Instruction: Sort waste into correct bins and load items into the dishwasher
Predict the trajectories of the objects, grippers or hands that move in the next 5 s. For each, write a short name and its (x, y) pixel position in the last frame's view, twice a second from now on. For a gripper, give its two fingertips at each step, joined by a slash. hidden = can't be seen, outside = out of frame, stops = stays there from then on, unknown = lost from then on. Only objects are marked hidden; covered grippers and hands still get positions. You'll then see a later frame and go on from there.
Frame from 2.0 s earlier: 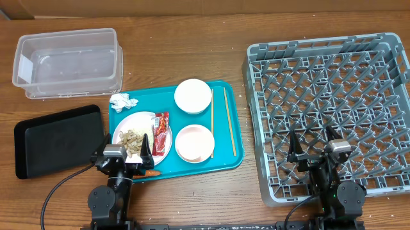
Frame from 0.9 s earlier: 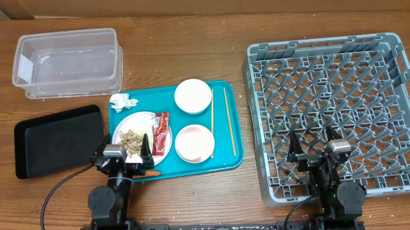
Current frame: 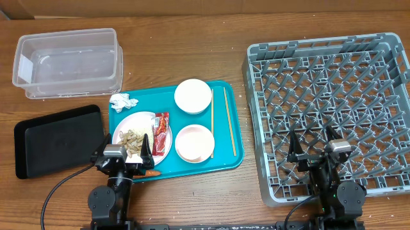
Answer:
crumpled white napkin: (123, 102) (123, 102) (123, 102) (123, 102) hidden hidden hidden hidden (102, 46) hidden (85, 75)
robot's left gripper: (112, 135)/(146, 135) (115, 138)/(147, 137) (109, 127)/(143, 123) (106, 108)/(141, 103) (106, 104)/(135, 94) (121, 106)/(133, 102) (127, 106)/(127, 106) (119, 89)/(119, 89) (86, 52)/(88, 51) (108, 84)/(126, 79) (146, 122)/(169, 120)
robot's right gripper: (293, 131)/(327, 127) (293, 131)/(321, 131) (302, 121)/(332, 127) (296, 118)/(328, 128) stops

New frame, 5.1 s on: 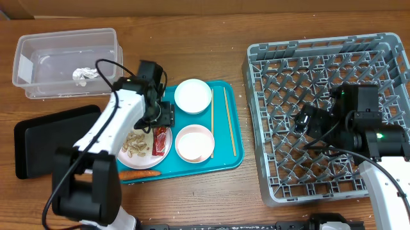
red snack wrapper: (160, 134) (157, 139) (124, 84) hidden hidden (76, 55) stops
white cup: (193, 143) (193, 143) (193, 143) (193, 143) (193, 143) (193, 143) (193, 142) (202, 117) (232, 92) (250, 99) (248, 97)
robot's left gripper: (149, 124)/(171, 123) (161, 131)/(161, 131) (122, 64)/(122, 64) (75, 45)/(92, 38) (108, 93)/(127, 86) (163, 127)/(183, 127) (183, 143)/(184, 143) (186, 104)/(186, 104) (225, 95)/(225, 95) (236, 100)/(236, 100) (237, 97)/(237, 97)
robot's right gripper: (296, 119)/(328, 130) (296, 119)/(328, 130) (297, 120)/(329, 130) (297, 120)/(329, 131) (297, 119)/(329, 130) (297, 120)/(329, 130) (297, 121)/(329, 131) (303, 102)/(334, 115) (252, 110)/(264, 101) (246, 112)/(253, 99) (247, 112)/(252, 102)

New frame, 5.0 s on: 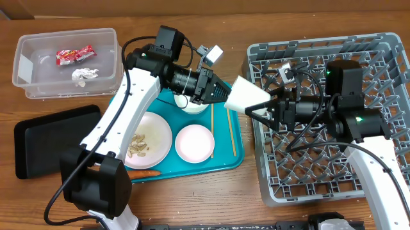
white cup: (248, 97) (248, 91) (307, 83) (344, 111) (371, 148) (377, 155) (378, 154) (379, 153) (379, 153) hidden (379, 153)
pink bowl: (195, 144) (195, 144) (195, 144) (195, 144) (195, 144) (195, 144) (195, 144) (197, 140) (202, 129) (256, 73) hidden
robot's left gripper: (237, 97)/(237, 97) (228, 102)/(235, 98) (164, 97)/(177, 91) (140, 94)/(154, 89) (138, 95)/(154, 90) (129, 103)/(147, 98) (120, 106)/(140, 100) (119, 107)/(140, 100) (119, 107)/(140, 100) (118, 107)/(140, 100) (118, 99)/(139, 91)
robot's right gripper: (247, 112)/(252, 102) (248, 105)/(256, 96) (300, 97)/(318, 101) (377, 132)/(394, 148) (364, 143)/(386, 164) (349, 97)/(367, 113) (230, 114)/(250, 109) (210, 142)/(221, 139) (223, 125)/(223, 125) (312, 66)/(312, 66) outside

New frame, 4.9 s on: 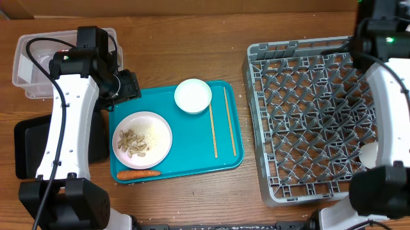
white bowl: (193, 96) (193, 96) (193, 96) (193, 96) (196, 93) (210, 77) (225, 61) hidden hidden (306, 83) (300, 87)
robot's left gripper: (118, 101)/(139, 93) (118, 95)/(139, 86) (117, 96)/(141, 86) (116, 99)/(142, 88) (115, 102)/(142, 91) (115, 103)/(142, 92) (115, 103)/(142, 93) (113, 103)/(141, 93) (113, 103)/(141, 93) (113, 103)/(141, 93) (111, 107)/(139, 96)
robot's right gripper: (408, 46)/(408, 46) (385, 70)/(385, 70) (341, 83)/(356, 84) (274, 49)/(295, 49) (202, 85)/(219, 83) (211, 95)/(211, 95) (253, 57)/(253, 57) (353, 55)/(353, 55) (339, 83)/(339, 83) (299, 99)/(313, 100) (259, 69)/(290, 74)

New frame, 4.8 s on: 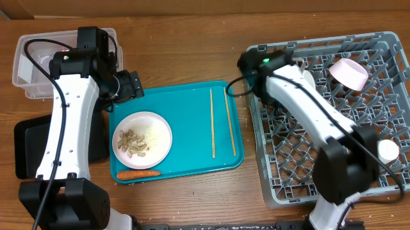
pale pink plate: (142, 140) (142, 140) (142, 140) (142, 140) (142, 140) (142, 140) (140, 142) (137, 140) (130, 135) (107, 130) (83, 127)
peanut shells and rice: (136, 142) (136, 142) (136, 142) (136, 142) (136, 142) (136, 142) (135, 145) (133, 144) (126, 139) (103, 135) (79, 134)
robot's left gripper: (113, 104)/(140, 93) (108, 114)/(138, 103) (128, 120)/(156, 112) (164, 133)/(185, 128) (168, 141)/(185, 137) (167, 143)/(179, 140) (169, 141)/(169, 141) (167, 135)/(167, 135) (163, 128)/(163, 128) (147, 121)/(147, 121) (112, 110)/(112, 110)
robot's right gripper: (284, 97)/(307, 100) (224, 83)/(250, 83) (226, 98)/(251, 99) (264, 97)/(290, 101) (284, 101)/(311, 105) stops

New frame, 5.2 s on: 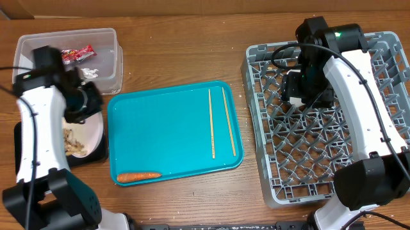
pale pink plate: (72, 127) (77, 119) (74, 113) (66, 113) (87, 111) (155, 108) (182, 117) stops
robot's left gripper: (100, 109)/(100, 109) (83, 99)/(83, 99) (70, 97)/(70, 97) (62, 101)/(62, 101) (77, 97)/(77, 96) (179, 98)/(179, 98) (204, 116)/(212, 116) (154, 104)/(168, 102) (70, 114)/(95, 93) (62, 114)/(90, 89) (62, 113)/(90, 89)
robot's right gripper: (287, 103)/(313, 106) (290, 103)/(316, 106) (290, 103)/(317, 105) (290, 103)/(317, 105) (291, 103)/(318, 105) (296, 102)/(324, 105) (296, 102)/(323, 106) (287, 97)/(315, 101) (214, 75)/(239, 70) (194, 109)/(210, 107) (201, 118)/(215, 117)

